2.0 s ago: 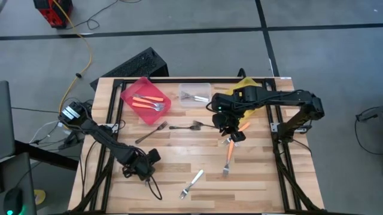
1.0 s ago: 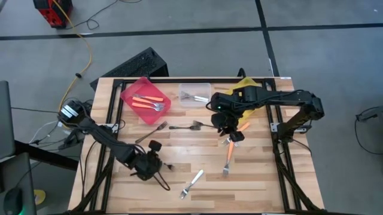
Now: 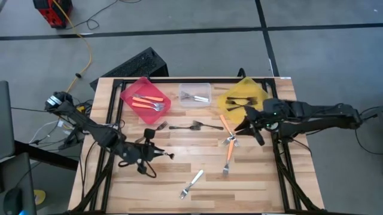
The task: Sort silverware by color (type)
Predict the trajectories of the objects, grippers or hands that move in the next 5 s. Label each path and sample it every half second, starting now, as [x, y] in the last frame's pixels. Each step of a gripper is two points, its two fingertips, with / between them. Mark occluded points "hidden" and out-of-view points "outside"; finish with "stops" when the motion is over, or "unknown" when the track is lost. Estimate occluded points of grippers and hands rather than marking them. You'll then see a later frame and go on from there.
white-handled fork: [166, 154] [177, 145] [180, 137] [182, 133] [185, 132] stops
robot's left gripper: [164, 151]/[164, 153] [177, 144]/[177, 145] [180, 133]/[179, 135] [185, 131]/[185, 133] [186, 131]/[186, 133] [188, 129]/[188, 131] [188, 129]/[188, 131] [188, 129]/[188, 131] [188, 129]/[188, 131] [188, 128]/[188, 130] [187, 123]/[188, 133]
robot's right gripper: [236, 134]/[235, 131] [216, 136]/[214, 131] [198, 133]/[197, 121] [189, 140]/[187, 128] [188, 140]/[187, 127] [188, 139]/[186, 126] [186, 136]/[186, 123] [185, 136]/[185, 123] [185, 130]/[185, 127] stops

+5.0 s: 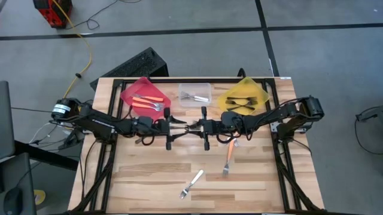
white-handled fork: [187, 130] [190, 126] [196, 106] [191, 93] [188, 89] [189, 91] [193, 95] [197, 96] stops
robot's left gripper: [187, 123]/[188, 133] [182, 120]/[183, 130] [168, 112]/[171, 122] [167, 112]/[169, 122] [159, 108]/[162, 117] stops
robot's right gripper: [185, 131]/[185, 129] [187, 129]/[187, 127] [195, 108]/[195, 105] [193, 90]/[194, 88] [186, 87]/[187, 85] [189, 93]/[190, 91] [195, 94]/[195, 92] [196, 97]/[196, 95] [198, 97]/[198, 94] [196, 95]/[196, 91] [214, 85]/[214, 79]

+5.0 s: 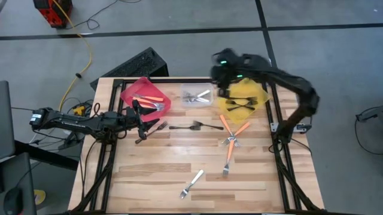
orange-handled fork: [229, 158] [229, 158] [229, 158] [229, 158] [229, 158] [229, 158] [226, 158] [217, 153] [201, 142] [192, 128] [188, 116]
robot's left gripper: [157, 110]/[160, 118] [157, 110]/[160, 118] [158, 112]/[160, 120] [158, 112]/[160, 120] [158, 112]/[160, 120] [158, 112]/[160, 120] [158, 112]/[160, 120] [158, 113]/[160, 120] [154, 109]/[156, 118] [145, 108]/[146, 116] [144, 110]/[145, 118]
robot's right gripper: [214, 85]/[214, 79] [259, 96]/[260, 91] [247, 124]/[247, 120] [237, 154]/[234, 145] [236, 159]/[229, 152] [233, 158]/[226, 152] [229, 155]/[228, 154] [220, 156]/[219, 154] [200, 145]/[200, 143] [189, 130]/[189, 127] [185, 118]/[185, 115]

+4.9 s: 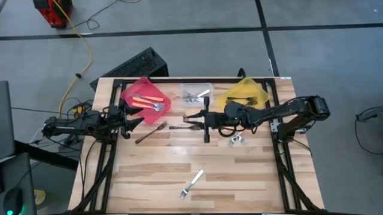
orange-handled fork: [187, 119] [189, 102] [187, 88] [169, 85] [149, 86] [148, 91] [147, 97] [147, 97] [147, 98] [146, 100] [144, 102]
robot's right gripper: [185, 121]/[185, 118] [186, 104]/[186, 101] [188, 86]/[189, 84] [167, 84]/[168, 81] [148, 90]/[148, 88] [149, 94]/[149, 92] [153, 100]/[153, 99] [153, 101]/[154, 99] [153, 101]/[154, 99] [152, 102]/[154, 97] [156, 90]/[157, 84]

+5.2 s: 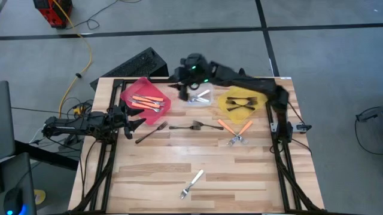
black metal fork: [151, 133] [151, 133] [151, 133] [151, 133] [152, 133] [153, 133] [155, 135] [158, 138] stops
robot's left gripper: [145, 111]/[146, 119] [145, 111]/[146, 118] [146, 118]/[148, 124] [150, 128]/[153, 135] [153, 133]/[156, 141] [150, 132]/[154, 139] [156, 141]/[159, 148] [155, 135]/[159, 140] [158, 138]/[160, 142] [160, 137]/[162, 141] [157, 133]/[161, 140]
robot's right gripper: [168, 87]/[169, 79] [213, 90]/[213, 83] [234, 102]/[234, 96] [241, 106]/[243, 100] stops

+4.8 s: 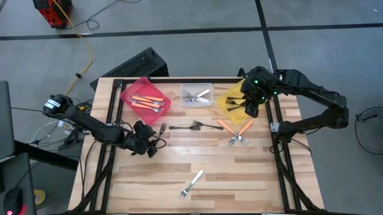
black metal fork: [158, 138] [158, 138] [159, 138] [160, 140] [163, 138] [166, 136] [170, 135] [174, 133] [178, 135] [181, 141] [183, 148]
robot's left gripper: [157, 133]/[160, 139] [156, 134]/[160, 141] [159, 136]/[164, 142] [159, 140]/[160, 141] [162, 141]/[162, 141] [167, 135]/[167, 135] [171, 137]/[171, 137] [174, 135]/[174, 135] [179, 138]/[179, 138] [182, 153]/[181, 153] [183, 150]/[183, 150]
robot's right gripper: [241, 105]/[243, 99] [241, 106]/[243, 99] [241, 106]/[243, 100] [241, 106]/[243, 100] [241, 108]/[242, 102] [234, 111]/[234, 104] [215, 123]/[214, 116] [207, 133]/[206, 125] [200, 138]/[198, 129] [197, 147]/[192, 134] [194, 146]/[189, 134]

